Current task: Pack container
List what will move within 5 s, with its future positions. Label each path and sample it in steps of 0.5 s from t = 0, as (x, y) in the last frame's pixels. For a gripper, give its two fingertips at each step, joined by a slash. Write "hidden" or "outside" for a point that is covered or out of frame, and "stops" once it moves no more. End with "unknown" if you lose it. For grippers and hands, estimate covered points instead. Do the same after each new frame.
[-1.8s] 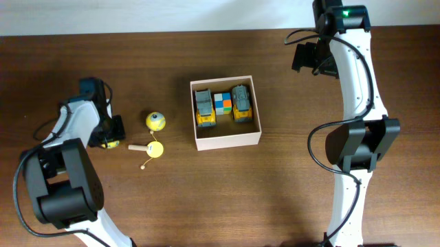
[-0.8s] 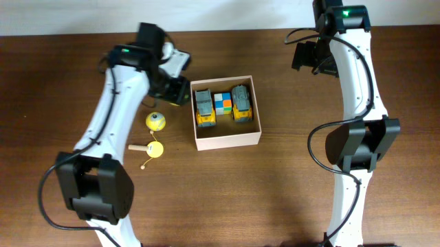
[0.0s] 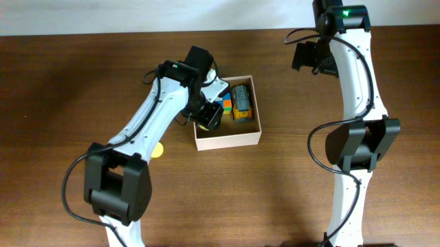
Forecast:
yellow ball with blue spots: (206, 123) (216, 130) (224, 133) stops
yellow ball with grey markings: hidden hidden (155, 121) (155, 121) (155, 121) (155, 121) (155, 121) (155, 120) (153, 112) (150, 104) (166, 107)
open pale pink box: (225, 113) (222, 114) (214, 115) stops
robot's left gripper: (206, 115)/(220, 122) (201, 115)/(219, 126) (188, 106)/(209, 117) (149, 87)/(176, 93) (142, 113)/(170, 115) (146, 122)/(169, 123) (148, 118)/(168, 119) (150, 122)/(168, 123) (152, 123)/(166, 123) (149, 106)/(163, 107) (164, 81)/(178, 84)

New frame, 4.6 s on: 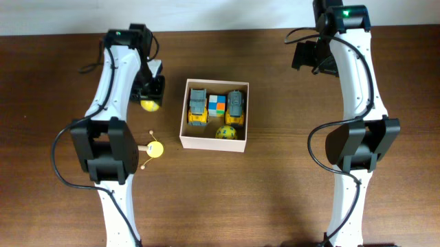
yellow ball with grey markings: (150, 102) (170, 108) (190, 114) (203, 123) (201, 131) (206, 130) stops
robot's left gripper: (147, 100)/(162, 101) (173, 81)/(187, 85) (208, 90)/(221, 96) (206, 117)/(220, 123) (203, 113)/(224, 123) (151, 99)/(177, 102) (120, 91)/(154, 92) (106, 128)/(143, 123) (124, 140)/(154, 129) (138, 150)/(153, 131) (144, 162)/(155, 141)

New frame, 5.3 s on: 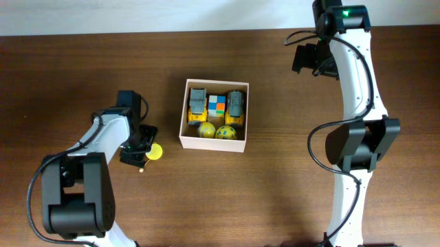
yellow rattle drum with wooden handle: (149, 151) (149, 151) (149, 151) (149, 151) (152, 157) (140, 154) (141, 149) (142, 143) stops
robot's left gripper: (143, 162)/(152, 140) (137, 152)/(145, 131) (138, 153)/(145, 133) (147, 163)/(154, 145) (153, 169)/(159, 152) (135, 165)/(144, 150) (132, 146)/(145, 135) (130, 148)/(157, 138) (120, 135)/(149, 126) (132, 136)/(144, 133) (135, 136)/(141, 134)

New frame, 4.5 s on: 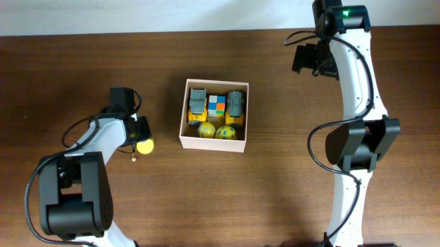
yellow ball with grey markings: (206, 130) (206, 130) (206, 130) (206, 130) (206, 130) (205, 130) (200, 132) (196, 132) stops
yellow rattle drum with wooden handle: (143, 142) (143, 141) (142, 141) (153, 123) (170, 93) (200, 107) (215, 125) stops
robot's left gripper: (132, 136)/(144, 133) (135, 136)/(141, 134) (139, 132)/(142, 130) (135, 101)/(139, 100) (161, 56)/(165, 56) (206, 86)/(210, 87) (215, 95)/(219, 97) (191, 67)/(210, 74) (124, 59)/(158, 58) (116, 66)/(152, 62) (103, 93)/(141, 90)

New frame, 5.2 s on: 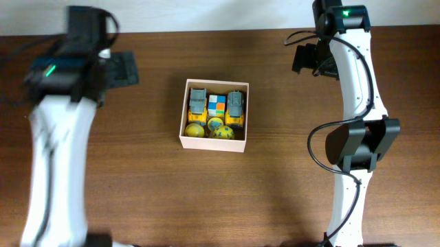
robot's left gripper: (80, 68)/(124, 62) (14, 93)/(68, 75) (75, 142)/(116, 133) (99, 159)/(135, 152) (101, 160)/(137, 153) stops
robot's right gripper: (300, 73)/(332, 79) (300, 73)/(332, 79) (300, 73)/(332, 79) (300, 73)/(332, 79) (300, 73)/(332, 79) (300, 73)/(332, 79) (299, 73)/(332, 79) (288, 53)/(328, 58) (338, 75)/(383, 84) (331, 124)/(373, 126) (313, 149)/(350, 147)

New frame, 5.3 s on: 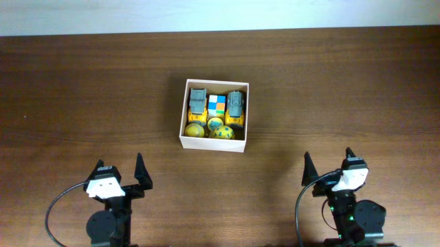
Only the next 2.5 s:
robot's right gripper: (307, 154)/(343, 150) (303, 156)/(339, 150) stops

